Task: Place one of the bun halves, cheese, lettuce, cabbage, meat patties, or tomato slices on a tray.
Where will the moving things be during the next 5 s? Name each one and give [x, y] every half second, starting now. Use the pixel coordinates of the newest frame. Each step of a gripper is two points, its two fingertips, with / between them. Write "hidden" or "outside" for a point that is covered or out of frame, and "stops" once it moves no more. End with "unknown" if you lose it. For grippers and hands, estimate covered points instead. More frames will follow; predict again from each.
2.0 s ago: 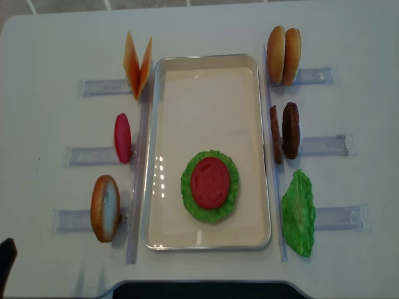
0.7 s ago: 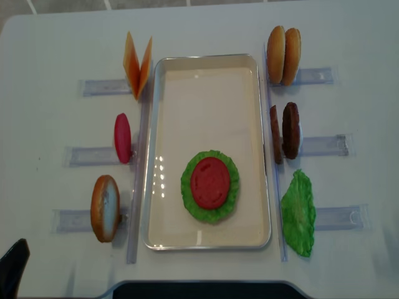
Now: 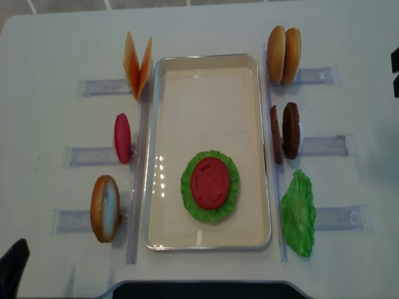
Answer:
thin brown meat patty: [276, 135] [276, 135] [276, 135] [276, 135] [276, 135] [276, 135] [276, 135] [276, 135] [277, 135] [282, 133] [284, 126]
left gripper: [24, 239]/[20, 240] [21, 239]/[17, 240] [17, 239]/[13, 240] [13, 239]/[9, 240] [10, 238]/[6, 239] [8, 238]/[3, 239] [7, 238]/[3, 239] [5, 238]/[2, 239] [4, 238]/[1, 239] stops
right gripper: [396, 97]/[398, 100] [382, 62]/[398, 65] [336, 74]/[367, 75] [284, 110]/[314, 108] [269, 113]/[299, 110] [260, 127]/[289, 125] [260, 128]/[288, 125] [262, 129]/[287, 127] [268, 133]/[283, 132] [278, 131]/[285, 130] [280, 123]/[286, 122]

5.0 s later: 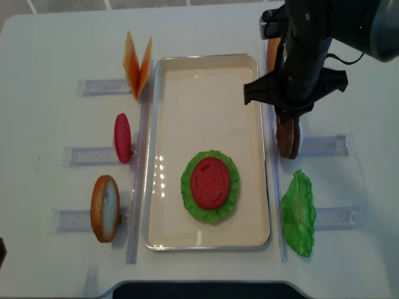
thin brown meat patty: [285, 127] [271, 119] [235, 131] [224, 144] [213, 157] [204, 171] [206, 176] [206, 178] [206, 178] [208, 180] [210, 181]
right gripper: [281, 123]/[287, 123] [269, 114]/[275, 113] [237, 127]/[242, 128] [226, 140]/[231, 142] [215, 153]/[220, 156] [205, 167]/[210, 170] [207, 170]/[212, 174] [208, 173]/[213, 176] [208, 174]/[213, 177] [203, 172]/[221, 179] [203, 165]/[233, 175]

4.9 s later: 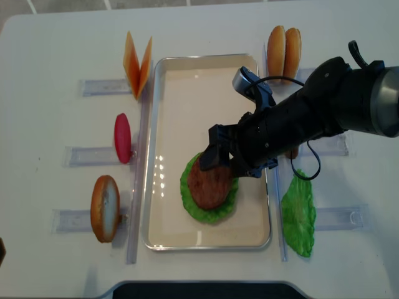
right gripper: [201, 166]/[231, 176] [215, 160]/[243, 167] [232, 141]/[262, 146] [258, 123]/[290, 119] [309, 110]/[345, 105] [365, 97]/[390, 95] outside outside outside outside outside

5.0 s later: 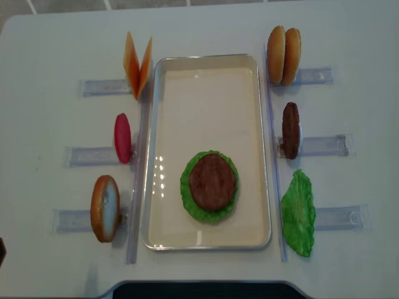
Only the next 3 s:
left gripper: [1, 238]/[0, 239] [1, 238]/[0, 239] [4, 238]/[2, 239] [15, 238]/[11, 239] [21, 239]/[17, 240] stops

